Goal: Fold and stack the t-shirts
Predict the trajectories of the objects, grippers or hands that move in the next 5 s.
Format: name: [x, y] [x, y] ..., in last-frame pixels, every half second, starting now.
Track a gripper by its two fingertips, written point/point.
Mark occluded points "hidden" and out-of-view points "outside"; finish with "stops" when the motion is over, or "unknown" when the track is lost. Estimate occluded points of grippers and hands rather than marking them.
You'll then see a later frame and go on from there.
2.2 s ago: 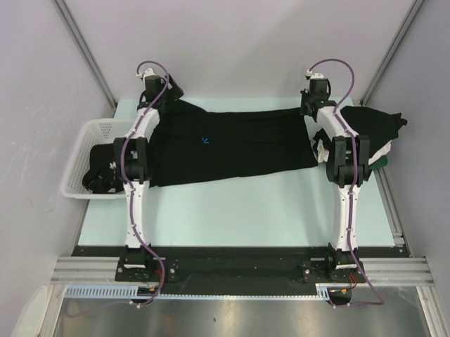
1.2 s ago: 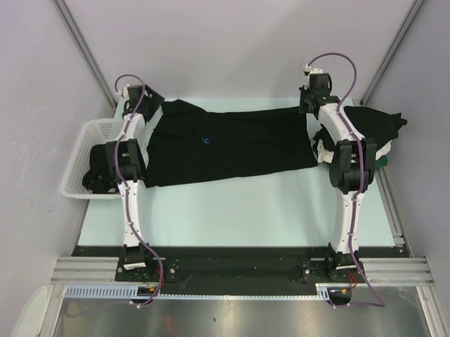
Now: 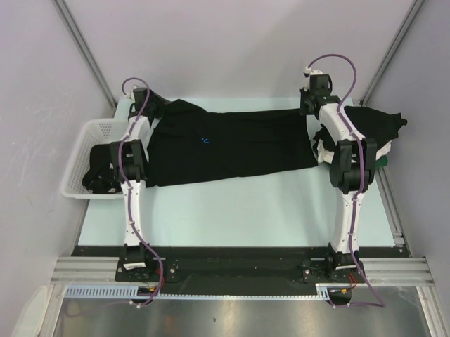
robot's left gripper: [166, 110]/[171, 102] [165, 106]/[168, 100] [166, 100]/[166, 100] [170, 101]/[170, 101] [174, 93]/[174, 93] [172, 90]/[172, 90] [167, 96]/[167, 96] [153, 80]/[153, 80] [151, 80]/[151, 80] [143, 85]/[143, 85] [146, 95]/[146, 95]
robot's right gripper: [304, 110]/[304, 110] [304, 111]/[304, 111] [304, 111]/[304, 111] [303, 112]/[303, 112] [313, 113]/[313, 113] [315, 115]/[315, 115] [316, 113]/[316, 113] [312, 111]/[312, 111] [308, 94]/[308, 94] [311, 98]/[311, 98] [312, 99]/[312, 99]

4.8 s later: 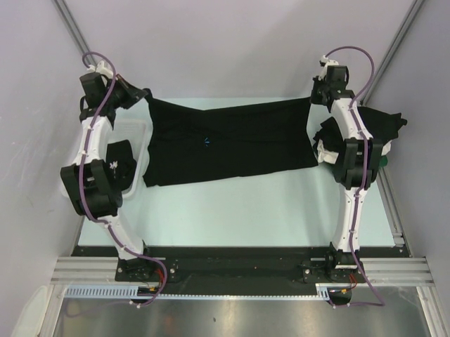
black t-shirt with small blue logo: [226, 139] [227, 144] [228, 151] [229, 155] stops
robot's left gripper: [146, 92]/[146, 92] [148, 104]/[148, 104] [149, 118]/[149, 118] [151, 135]/[151, 135] [149, 138]/[151, 137] [153, 133]/[155, 131] [174, 134]/[176, 132] [176, 137]/[181, 134] [174, 144]/[180, 141] stops
robot's right gripper: [312, 99]/[312, 99] [313, 107]/[313, 107] [315, 123]/[315, 123] [308, 135]/[308, 135] [308, 135]/[312, 136] [312, 126]/[317, 129] [308, 111]/[311, 113] [285, 110]/[288, 112] [285, 111]/[289, 113] stops

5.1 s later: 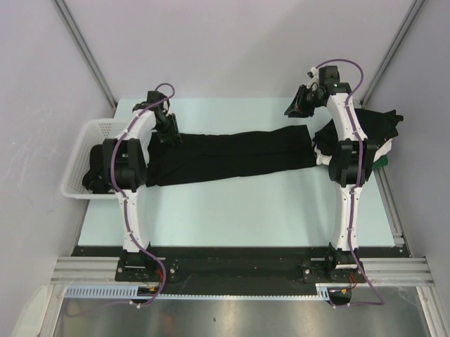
robot's left gripper: [176, 144]/[182, 142] [177, 146]/[182, 144] [180, 145]/[180, 145] [185, 144]/[185, 144] [189, 156]/[189, 156] [198, 166]/[198, 166] [202, 173]/[203, 173] [187, 151]/[207, 148] [165, 133]/[185, 129] [157, 134]/[176, 130] [160, 140]/[177, 137]

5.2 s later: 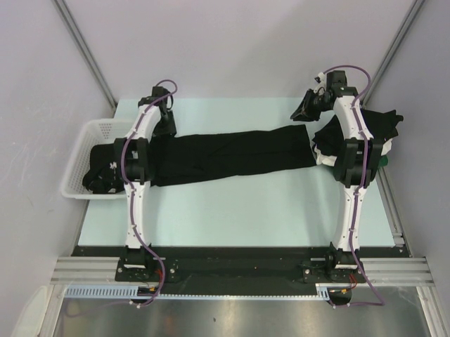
black t-shirt with small blue logo: [227, 155] [224, 154] [227, 150] [231, 142] [230, 140] stops
robot's left gripper: [162, 140]/[172, 138] [165, 139]/[165, 139] [174, 131]/[175, 131] [190, 108]/[191, 108] [188, 109]/[189, 108] [171, 108]/[185, 98] [170, 110]/[185, 100] [172, 115]/[187, 105] [163, 91]/[180, 82] [173, 114]/[189, 104] [170, 109]/[187, 100]
robot's right gripper: [291, 118]/[293, 119] [291, 118]/[293, 119] [285, 120]/[286, 121] [278, 122]/[280, 123] [279, 125]/[281, 126] [280, 125]/[282, 125] [284, 125]/[285, 125] [284, 137]/[286, 138] [289, 125]/[293, 126] [285, 140]/[290, 140] [299, 162]/[308, 161]

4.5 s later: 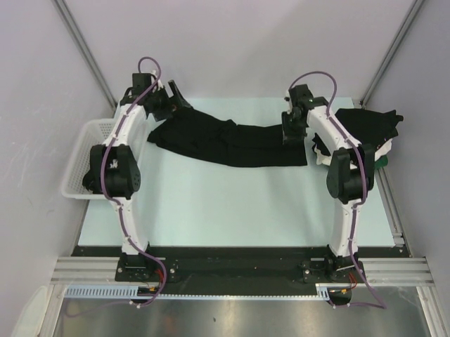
black t-shirt with small blue logo: [226, 140] [226, 140] [226, 140] [226, 140] [226, 140] [226, 140] [226, 140] [226, 140] [225, 144] [226, 153] [229, 166]
robot's right gripper: [285, 143]/[290, 143] [299, 162]/[308, 161] [302, 162]/[310, 161] [303, 163]/[312, 162] [302, 166]/[310, 165] [300, 162]/[307, 162] [301, 161]/[305, 161] [302, 162]/[302, 162] [290, 174]/[290, 174] [277, 195]/[277, 195] [277, 221]/[277, 221]

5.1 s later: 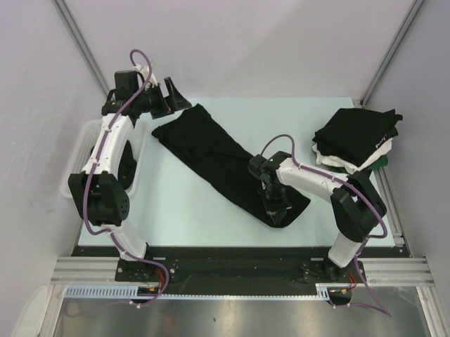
black t-shirt with small blue logo: [229, 167] [231, 174] [232, 176] [232, 176] [232, 176] [232, 176] [232, 176] [233, 175] [240, 169] [253, 162] [258, 163]
robot's left gripper: [175, 111]/[191, 105] [176, 114]/[192, 107] [173, 120]/[190, 113] [173, 133]/[192, 127] [166, 146]/[187, 138] [162, 140]/[184, 133] [161, 145]/[183, 137] [160, 145]/[182, 138] [160, 145]/[183, 138] [164, 146]/[186, 139] [173, 142]/[194, 137]
robot's right gripper: [277, 223]/[277, 223] [279, 229]/[283, 228] [263, 161]/[270, 161] [239, 121]/[250, 121] [231, 125]/[239, 127] [227, 133]/[233, 135] [221, 133]/[226, 135] [224, 136]/[224, 136] [237, 128]/[237, 128] [255, 122]/[255, 122] [267, 127]/[267, 127]

